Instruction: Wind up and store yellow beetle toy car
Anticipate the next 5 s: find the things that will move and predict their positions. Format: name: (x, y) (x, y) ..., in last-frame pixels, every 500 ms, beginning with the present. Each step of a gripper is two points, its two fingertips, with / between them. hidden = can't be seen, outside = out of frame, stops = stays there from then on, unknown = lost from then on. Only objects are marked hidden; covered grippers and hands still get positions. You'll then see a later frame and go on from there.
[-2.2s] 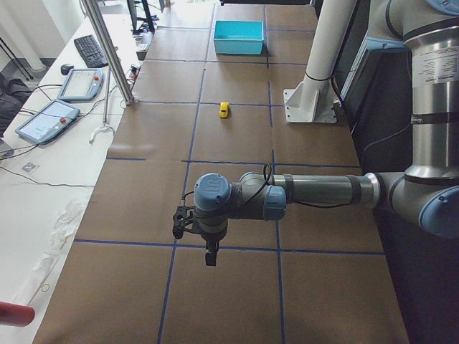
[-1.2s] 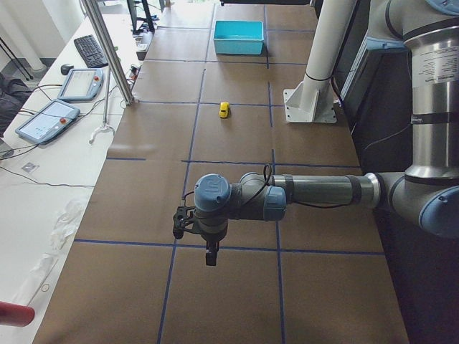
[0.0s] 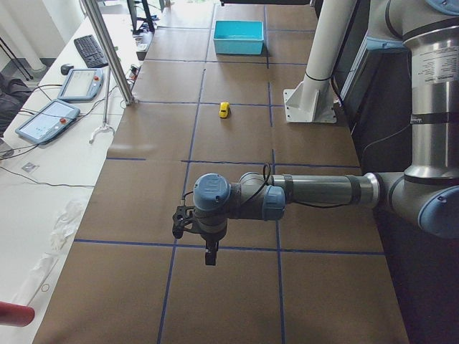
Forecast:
robot's left gripper: (213, 259)/(216, 232) (204, 236)/(209, 211) (183, 183)/(196, 166) (193, 140)/(212, 134) (200, 125)/(218, 123) (204, 113)/(221, 113) (210, 107)/(226, 107) (214, 106)/(230, 106) (214, 107)/(230, 108) stops

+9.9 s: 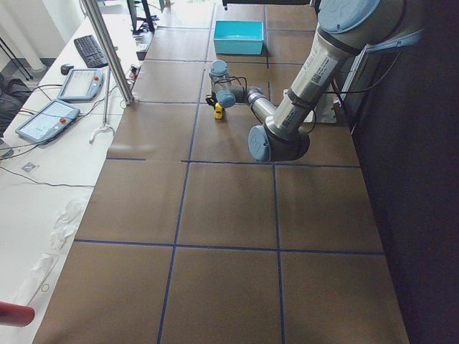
yellow beetle toy car: (218, 111) (219, 115) (219, 119) (222, 106) (225, 85) (227, 69) (227, 67) stops
robot's left gripper: (216, 109)/(223, 110) (217, 114)/(225, 115) (216, 120)/(225, 121) (212, 119)/(229, 121) (210, 116)/(227, 117) (207, 120)/(225, 119) (197, 135)/(216, 130) (175, 157)/(192, 145) (181, 200)/(193, 181) (197, 242)/(204, 218) (198, 250)/(205, 225)
robot's right gripper: (227, 12)/(228, 5) (227, 12)/(227, 5) (226, 12)/(227, 5) (226, 12)/(227, 5) (226, 12)/(227, 5) (225, 12)/(226, 5) (224, 11)/(225, 4) (221, 8)/(221, 2) (219, 11)/(217, 5) (225, 25)/(218, 20) (228, 38)/(216, 34)

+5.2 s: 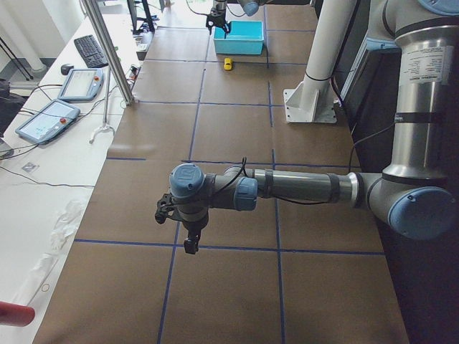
yellow beetle toy car: (227, 64) (227, 64) (227, 64) (227, 64) (227, 64) (227, 64) (227, 58) (226, 48) (226, 38) (230, 37) (234, 36)
robot's right gripper: (225, 40)/(212, 36) (226, 45)/(212, 43) (227, 54)/(213, 53) (230, 61)/(217, 61) (233, 60)/(219, 60) (234, 62)/(221, 62) (235, 64)/(223, 64) (231, 64)/(224, 64) (230, 42)/(223, 42) (241, 29)/(234, 29) (240, 32)/(234, 32)

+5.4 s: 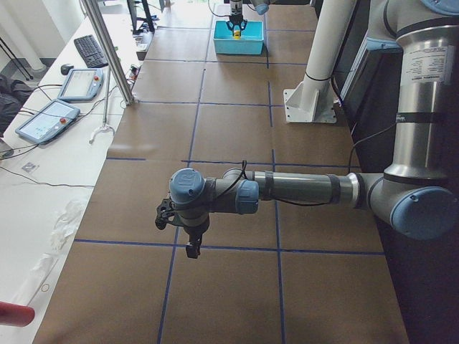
robot's right gripper: (240, 37)/(234, 37) (242, 40)/(236, 40) (244, 39)/(233, 39) (245, 26)/(233, 26) (244, 8)/(234, 6) outside outside stops

